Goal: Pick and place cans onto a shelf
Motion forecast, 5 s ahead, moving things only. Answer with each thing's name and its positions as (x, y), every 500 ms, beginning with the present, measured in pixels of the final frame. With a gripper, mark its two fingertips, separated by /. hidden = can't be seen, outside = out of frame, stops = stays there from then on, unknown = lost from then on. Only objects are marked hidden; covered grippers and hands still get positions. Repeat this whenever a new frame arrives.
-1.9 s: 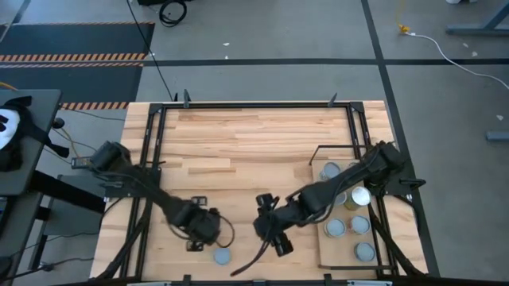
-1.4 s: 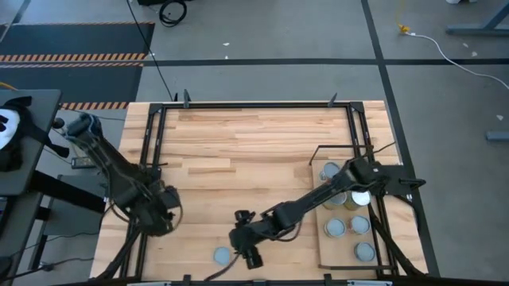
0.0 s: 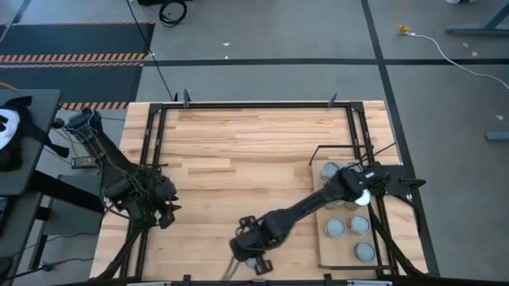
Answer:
short can with silver lid: (253, 258) (297, 239) (333, 235) (336, 245) (336, 248) stops
robot's left gripper: (178, 200)/(181, 207) (199, 189)/(202, 195) (206, 179)/(210, 183) (214, 180)/(216, 182) (216, 186)/(217, 189) (217, 184)/(217, 186) (219, 173)/(219, 176) (228, 145)/(229, 145) (223, 118)/(224, 119) (219, 118)/(221, 123) (197, 123)/(197, 124)
robot's right gripper: (248, 252)/(248, 252) (292, 230)/(292, 230) (330, 232)/(330, 232) (329, 247)/(329, 247) (333, 253)/(332, 252) (331, 254)/(328, 253) (326, 244)/(321, 241) (308, 182)/(308, 181) (319, 156)/(319, 156) (338, 143)/(338, 143) (361, 127)/(360, 127)

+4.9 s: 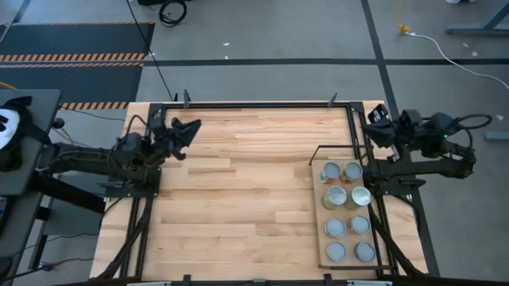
robot's left gripper: (201, 121)/(201, 123) (186, 124)/(186, 124) (184, 135)/(184, 135) (189, 160)/(189, 160) (196, 170)/(196, 170) (196, 168)/(196, 169) stops
robot's right gripper: (360, 128)/(359, 127) (359, 132)/(358, 131) (367, 139)/(367, 138) (366, 157)/(366, 156) (330, 151)/(330, 150) (322, 155)/(322, 154) (319, 163)/(319, 163) stops

